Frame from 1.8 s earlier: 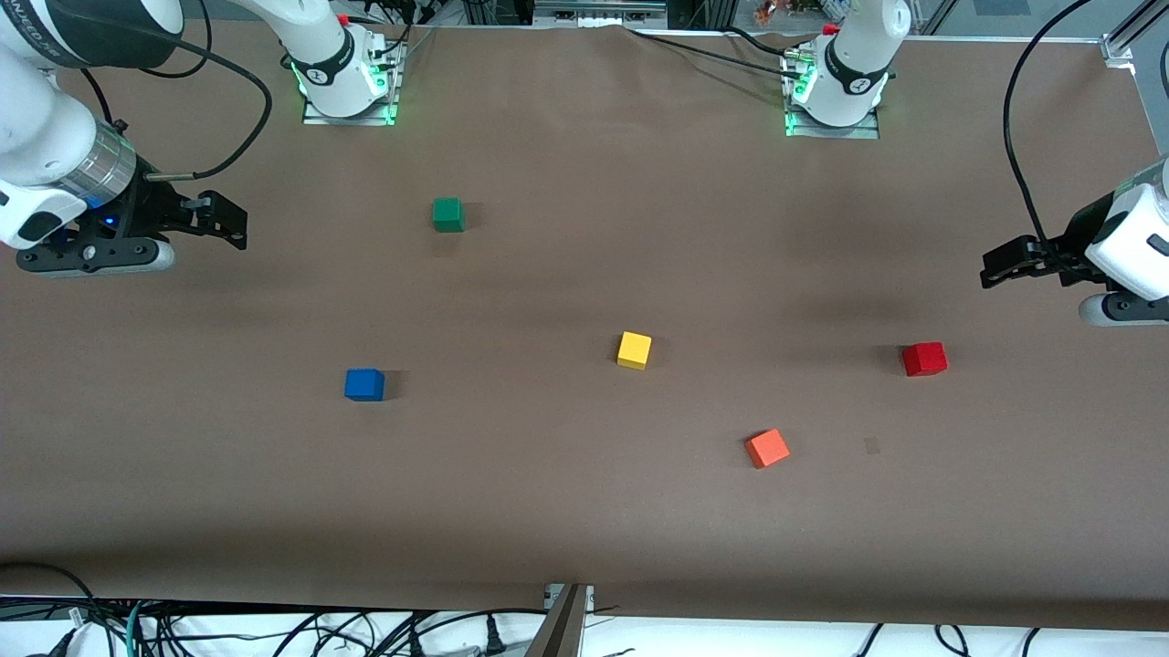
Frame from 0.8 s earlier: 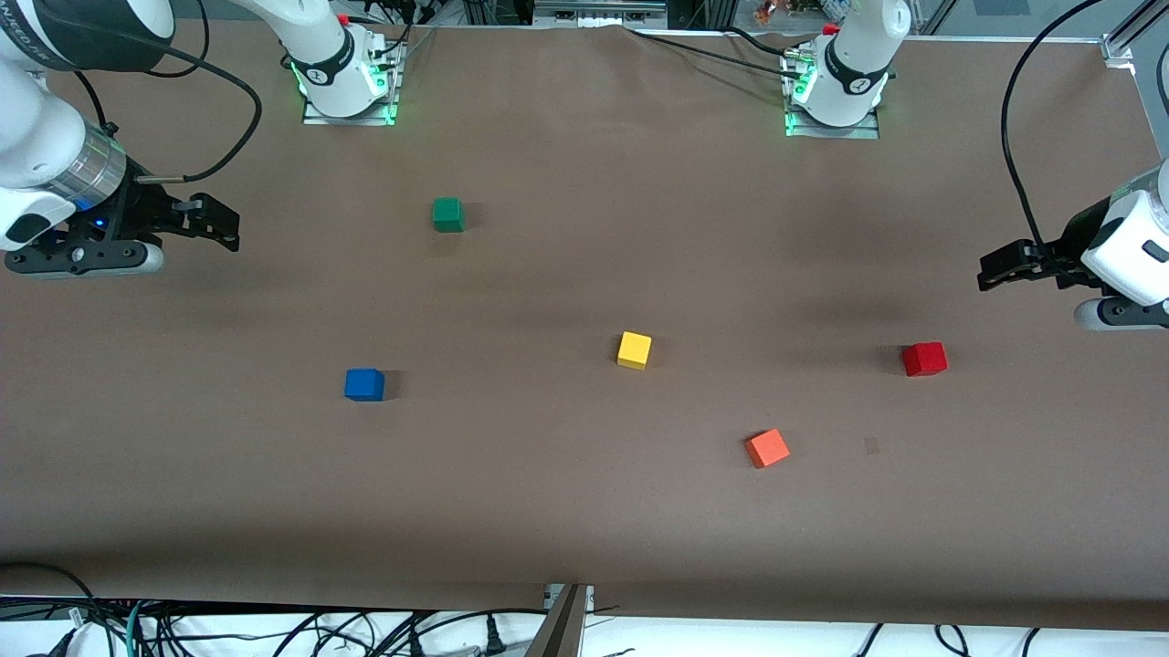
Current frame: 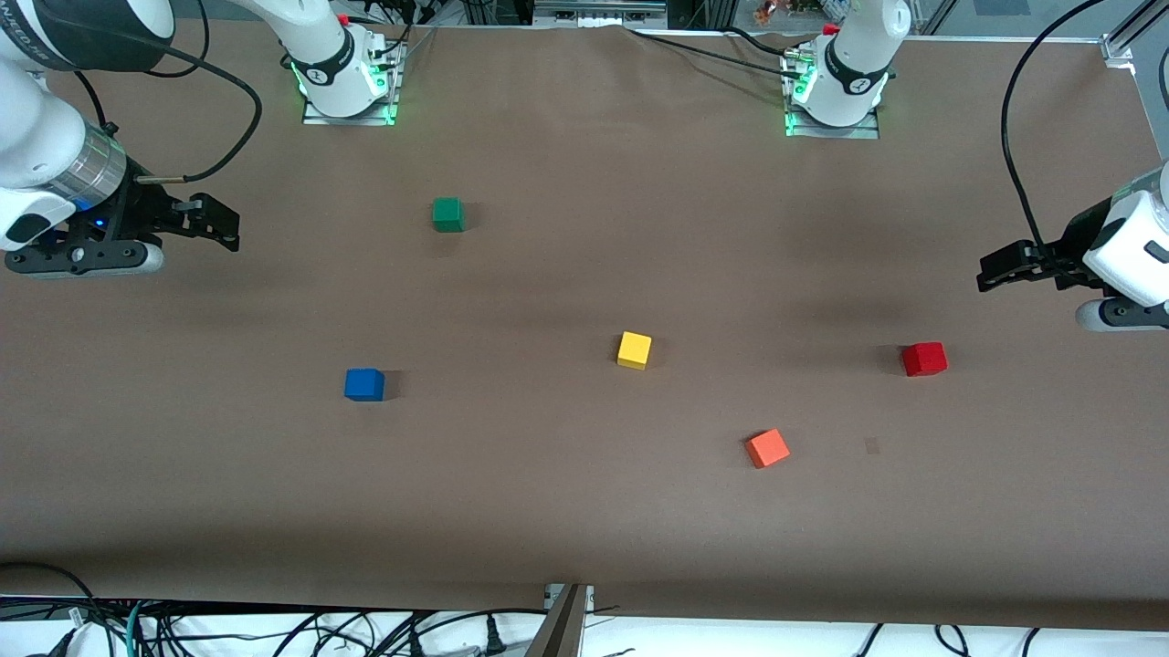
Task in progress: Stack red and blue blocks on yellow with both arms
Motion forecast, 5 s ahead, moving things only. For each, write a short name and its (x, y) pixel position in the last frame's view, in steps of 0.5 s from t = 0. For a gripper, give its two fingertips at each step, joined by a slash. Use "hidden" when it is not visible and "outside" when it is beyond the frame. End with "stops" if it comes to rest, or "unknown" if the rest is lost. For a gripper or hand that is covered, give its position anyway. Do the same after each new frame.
red block: (924, 360) (924, 360) (924, 360) (924, 360) (924, 360) (924, 362) (925, 374) hidden hidden hidden (637, 341)
robot's left gripper: (981, 284)/(1054, 281) (981, 293)/(1051, 289) (963, 347)/(1021, 340) (923, 386)/(973, 380) (916, 372)/(962, 370) (905, 356)/(936, 355) (916, 371)/(944, 371) (799, 385)/(832, 390) (657, 337)/(686, 347) (628, 323)/(656, 333) (614, 323)/(642, 333)
robot's right gripper: (162, 250)/(233, 247) (162, 250)/(233, 247) (162, 250)/(233, 247) (162, 250)/(233, 247) (165, 251)/(236, 247) (196, 277)/(264, 273) (257, 341)/(318, 337) (310, 381)/(360, 382) (321, 384)/(370, 385) (327, 391)/(373, 392) (340, 391)/(373, 392)

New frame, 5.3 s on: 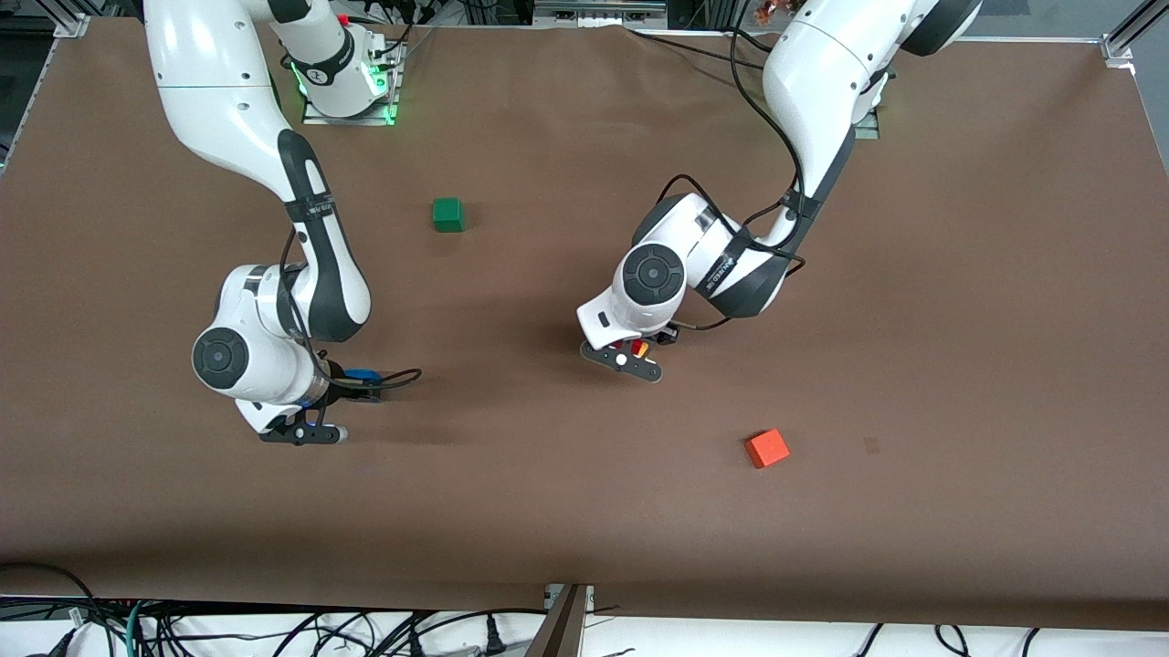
blue block: (363, 385) (372, 377) (418, 359) (453, 351) (459, 350) (455, 349) (455, 349) (455, 349) (461, 347) (521, 338) (607, 332)
robot's left gripper: (615, 326)/(643, 336) (616, 326)/(644, 336) (618, 328)/(646, 337) (620, 329)/(648, 338) (625, 331)/(653, 340) (625, 331)/(653, 340) (624, 334)/(652, 343) (622, 337)/(656, 348) (636, 334)/(688, 348) (783, 387)/(848, 387) (976, 367)/(1045, 353)
robot's right gripper: (343, 393)/(371, 394) (352, 385)/(382, 386) (399, 368)/(431, 372) (435, 360)/(467, 365) (436, 359)/(469, 364) (432, 359)/(465, 365) (432, 359)/(465, 365) (431, 359)/(464, 365) (432, 359)/(465, 365) (498, 345)/(529, 356) (600, 328)/(632, 337)

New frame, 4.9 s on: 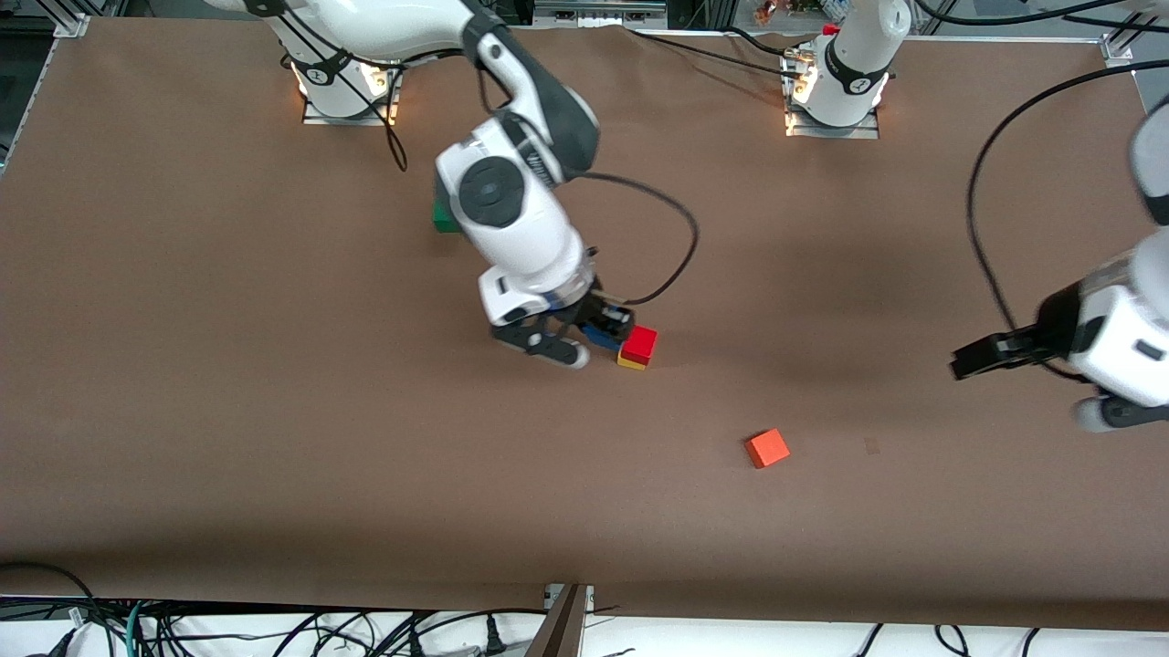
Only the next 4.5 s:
blue block: (603, 330) (620, 335) (636, 339) stops
robot's left gripper: (953, 372)/(1022, 358) (981, 352)/(1051, 341) (965, 296)/(1037, 292) stops
robot's right gripper: (584, 330)/(615, 340) (619, 341)/(650, 346) (618, 344)/(649, 350) (618, 342)/(648, 348) (617, 340)/(647, 347) (618, 336)/(650, 344) (603, 333)/(653, 347) (495, 331)/(553, 349) (340, 289)/(403, 305) (170, 205)/(236, 214)

